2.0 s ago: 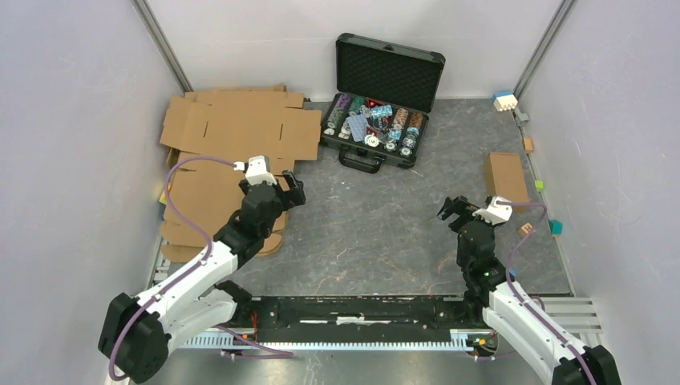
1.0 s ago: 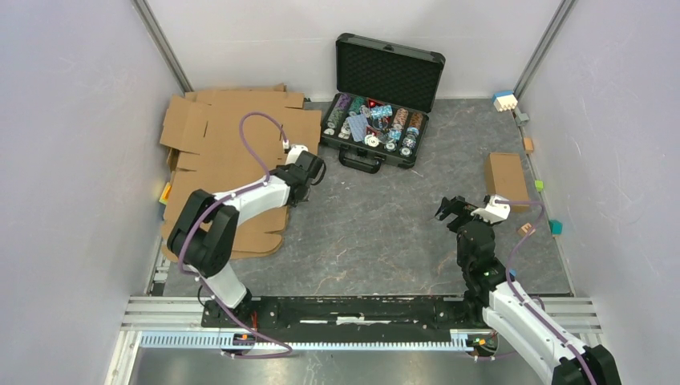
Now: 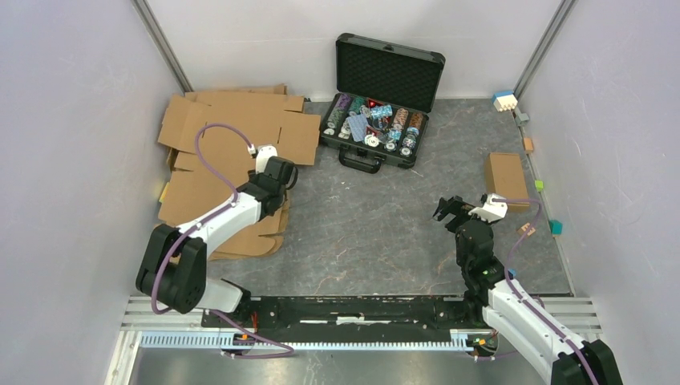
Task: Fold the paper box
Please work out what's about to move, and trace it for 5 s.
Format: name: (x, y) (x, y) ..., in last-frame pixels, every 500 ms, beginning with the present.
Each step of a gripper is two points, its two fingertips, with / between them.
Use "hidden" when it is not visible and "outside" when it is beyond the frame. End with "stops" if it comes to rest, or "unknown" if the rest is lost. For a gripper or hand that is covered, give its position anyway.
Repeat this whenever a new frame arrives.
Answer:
flat brown cardboard box blank: (234, 172) (232, 172) (229, 172) (228, 175) (237, 185) (265, 183) (294, 181) (309, 184) (325, 194) (339, 210) (348, 210)
robot's left gripper: (262, 194)/(274, 192) (271, 195)/(286, 193) (262, 192)/(268, 191) (262, 193)/(262, 193) (281, 189)/(281, 189) (318, 195)/(318, 195) (336, 203)/(336, 203) (343, 202)/(343, 202) (341, 202)/(353, 207) (311, 194)/(331, 197) (280, 191)/(302, 188)
robot's right gripper: (443, 198)/(469, 209) (441, 199)/(468, 210) (441, 199)/(468, 210) (441, 199)/(468, 210) (427, 199)/(454, 203) (388, 182)/(411, 178) (379, 167)/(401, 171) (393, 159)/(393, 159) (409, 166)/(409, 166) (425, 210)/(451, 214) (432, 202)/(458, 210)

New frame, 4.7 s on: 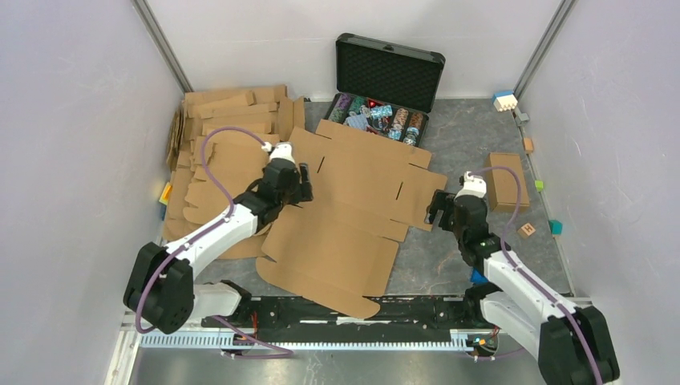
flat brown cardboard box blank: (344, 215) (352, 206) (360, 197) (367, 188) (371, 188) (374, 188) (376, 188) (375, 189) (377, 179) (370, 170) (363, 167)
robot's left gripper: (289, 189)/(310, 187) (279, 191)/(301, 187) (280, 202)/(305, 195) (280, 225)/(302, 215) (277, 237)/(300, 230) (282, 234)/(303, 230) (298, 229)/(306, 228) (301, 238)/(301, 238) (299, 217)/(299, 217) (289, 169)/(289, 169) (278, 151)/(278, 151)
robot's right gripper: (430, 207)/(458, 213) (427, 202)/(443, 207) (426, 189)/(426, 189) (447, 169)/(447, 169) (450, 172)/(450, 172) (450, 173)/(450, 173) (450, 173)/(450, 173) (449, 174)/(449, 174) (450, 179)/(450, 179) (437, 203)/(437, 203) (419, 210)/(441, 216)

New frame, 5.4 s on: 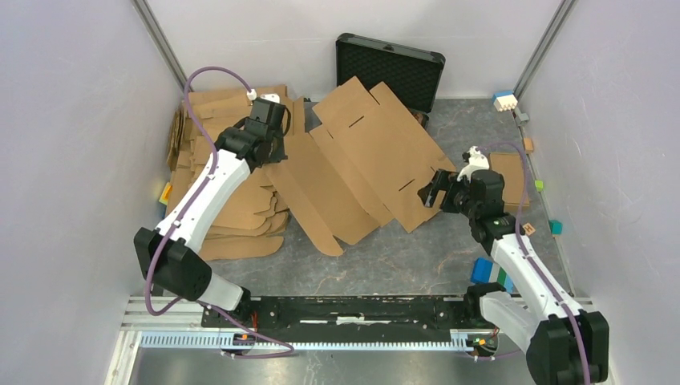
flat brown cardboard box blank: (357, 166) (357, 166) (355, 168) (347, 181) (353, 191) (360, 192) (363, 190) stops
robot's left gripper: (274, 155)/(274, 155) (275, 155)/(275, 155) (275, 155)/(275, 155) (267, 155)/(284, 154) (266, 200)/(288, 193) (264, 230)/(285, 221) (281, 230)/(293, 224) (291, 214)/(297, 212) (285, 225)/(294, 221) (290, 209)/(290, 209) (292, 202)/(292, 202)
robot's right gripper: (420, 191)/(445, 194) (421, 147)/(447, 148) (422, 131)/(442, 130) (421, 149)/(421, 149) (432, 172)/(432, 172) (442, 181)/(442, 181) (444, 180)/(444, 180) (442, 181)/(443, 181) (435, 187)/(440, 187) (440, 183)/(443, 184) (427, 189)/(443, 189)

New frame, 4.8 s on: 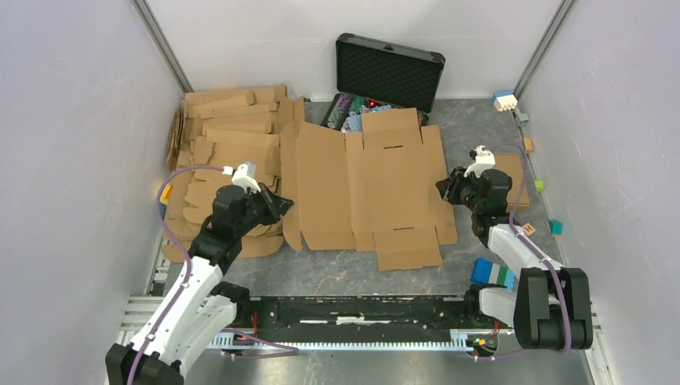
flat brown cardboard box blank: (367, 188) (363, 195) (366, 203) (366, 205) (363, 203) (358, 197) (352, 184) (348, 174) (351, 173) (359, 176) (359, 176)
robot's left gripper: (292, 202)/(292, 202) (288, 198)/(288, 198) (290, 203)/(300, 201) (297, 209)/(306, 207) (297, 205)/(298, 205) (291, 204)/(291, 204) (278, 199)/(290, 201) (277, 199)/(277, 199) (283, 201)/(283, 201) (287, 208)/(287, 208) (289, 213)/(289, 213)
robot's right gripper: (437, 183)/(444, 183) (423, 192)/(447, 192) (421, 192)/(438, 194) (430, 190)/(434, 191) (428, 189)/(429, 189) (428, 177)/(428, 177) (420, 163)/(420, 163) (421, 160)/(421, 160) (417, 170)/(426, 166) (419, 189)/(442, 185) (425, 212)/(447, 213)

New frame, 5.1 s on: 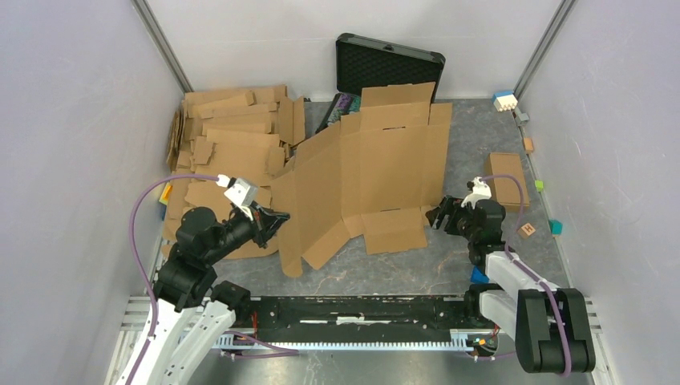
flat brown cardboard box blank: (359, 177) (356, 175) (353, 172) (361, 176) (362, 177) (360, 177) (361, 167) (361, 157) (367, 150) (379, 149) (383, 154)
robot's left gripper: (289, 213)/(289, 213) (290, 213)/(290, 213) (292, 214)/(292, 214) (293, 216)/(293, 216) (291, 216)/(291, 216) (291, 214)/(291, 214) (292, 214)/(292, 214) (294, 193)/(294, 193) (301, 174)/(301, 174) (330, 175)/(330, 175) (327, 188)/(327, 188)
robot's right gripper: (427, 213)/(447, 215) (431, 216)/(435, 217) (431, 212)/(431, 212) (432, 208)/(443, 213) (426, 199)/(448, 199) (430, 161)/(455, 158) (424, 141)/(433, 138) (431, 130)/(431, 130) (430, 122)/(430, 122) (440, 125)/(440, 125) (435, 155)/(443, 153)

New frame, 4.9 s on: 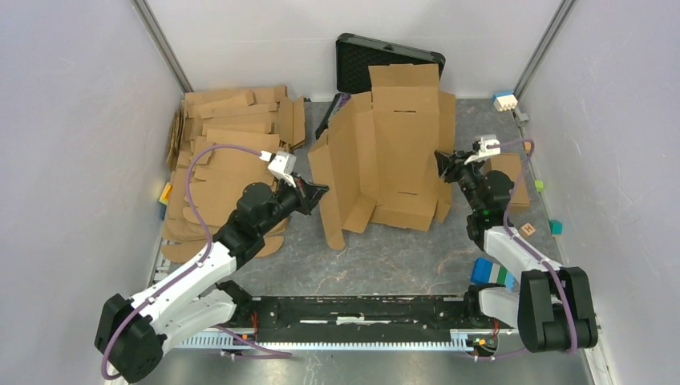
flat brown cardboard box blank: (382, 153) (389, 163) (383, 173) (382, 167) (381, 159) (380, 151) (380, 153) stops
robot's left gripper: (328, 187)/(328, 187) (328, 194)/(328, 194) (315, 195)/(316, 196) (289, 194)/(312, 200) (315, 196)/(333, 200) (331, 200)/(347, 203) (340, 205)/(352, 201) (349, 188)/(358, 185) (314, 173)/(325, 169) (283, 136)/(305, 133) (290, 112)/(307, 116)
robot's right gripper: (436, 151)/(444, 149) (424, 180)/(439, 177) (424, 200)/(427, 199) (425, 196)/(425, 196) stops

